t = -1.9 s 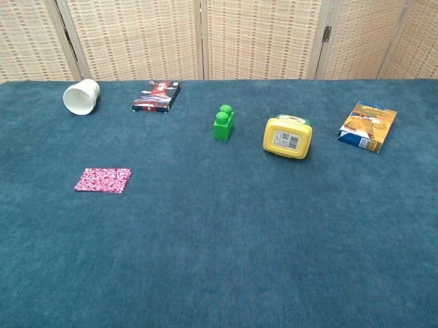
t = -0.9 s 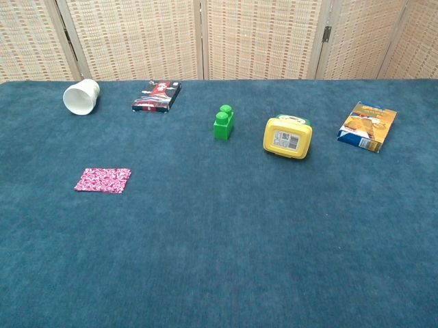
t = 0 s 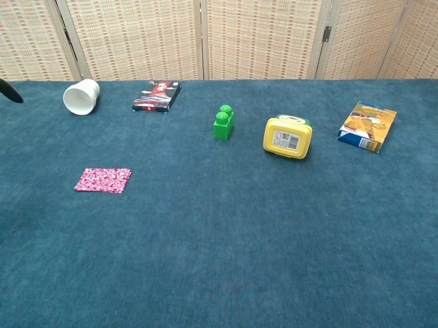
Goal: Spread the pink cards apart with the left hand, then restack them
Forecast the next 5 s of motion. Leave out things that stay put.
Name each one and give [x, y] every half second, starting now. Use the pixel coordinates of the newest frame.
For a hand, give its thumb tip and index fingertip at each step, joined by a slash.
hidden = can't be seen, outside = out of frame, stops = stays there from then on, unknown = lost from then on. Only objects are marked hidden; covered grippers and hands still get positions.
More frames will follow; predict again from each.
pink patterned card: [103, 180] [103, 180] [103, 181] [103, 182] [100, 200] [97, 216] [97, 218] stops
pink patterned card: [103, 180] [103, 180] [103, 180] [103, 181] [101, 185] [100, 187] [100, 187] [100, 187] [100, 190] [100, 193] [88, 194]
silver and black robot hand: [0, 131]/[21, 101] [62, 167]/[94, 150] [66, 179]/[96, 164] [69, 184]/[98, 171] [67, 200]/[97, 190] [66, 201]/[97, 193] [77, 194]/[106, 183] [83, 187]/[109, 177] [85, 187]/[110, 177] [85, 195]/[111, 185] [70, 201]/[98, 191]

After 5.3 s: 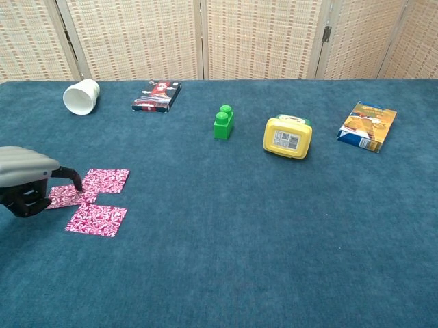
pink patterned card: [72, 195] [69, 195] [69, 195] [58, 195] [50, 195] stops
silver and black robot hand: [51, 201]/[81, 191] [49, 196]/[79, 184] [73, 206]/[102, 196] [57, 209]/[87, 199] [40, 207]/[70, 197] [51, 199]/[80, 179] [77, 189]/[101, 158] [88, 191]/[107, 164] [93, 191]/[110, 168] stops

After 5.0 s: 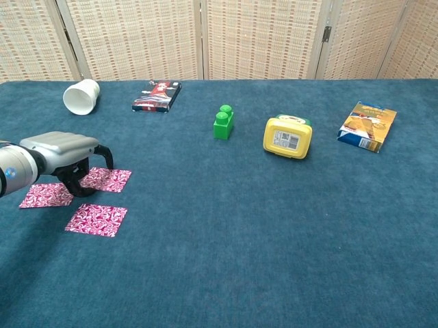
pink patterned card: [105, 180] [105, 180] [103, 178] [92, 183] [81, 198] [94, 217] [99, 218] stops
silver and black robot hand: [95, 190]/[111, 169] [94, 190]/[110, 168] [92, 188]/[107, 165] [78, 194]/[96, 169] [65, 211]/[85, 182] [80, 230]/[100, 201] [85, 230]/[104, 202] [83, 232]/[103, 200] [71, 217]/[93, 181] [48, 199]/[69, 165] [43, 208]/[63, 175]

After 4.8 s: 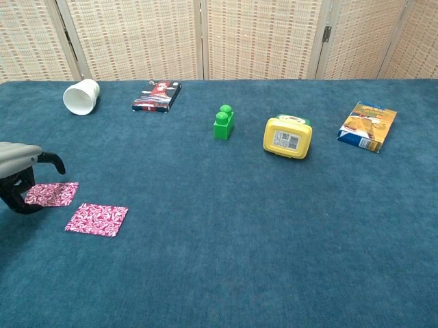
pink patterned card: [49, 195] [49, 195] [49, 195] [50, 194] [56, 189] [73, 197] [93, 213] [98, 214] [98, 216] stops
silver and black robot hand: [42, 206]/[63, 173] [44, 211]/[62, 178] [45, 209]/[61, 182] [45, 206]/[60, 182] [48, 201]/[62, 177] [64, 209]/[80, 183] [83, 225]/[102, 198] [88, 227]/[108, 199] [88, 229]/[109, 200] [87, 231]/[108, 201] [89, 232]/[112, 199]

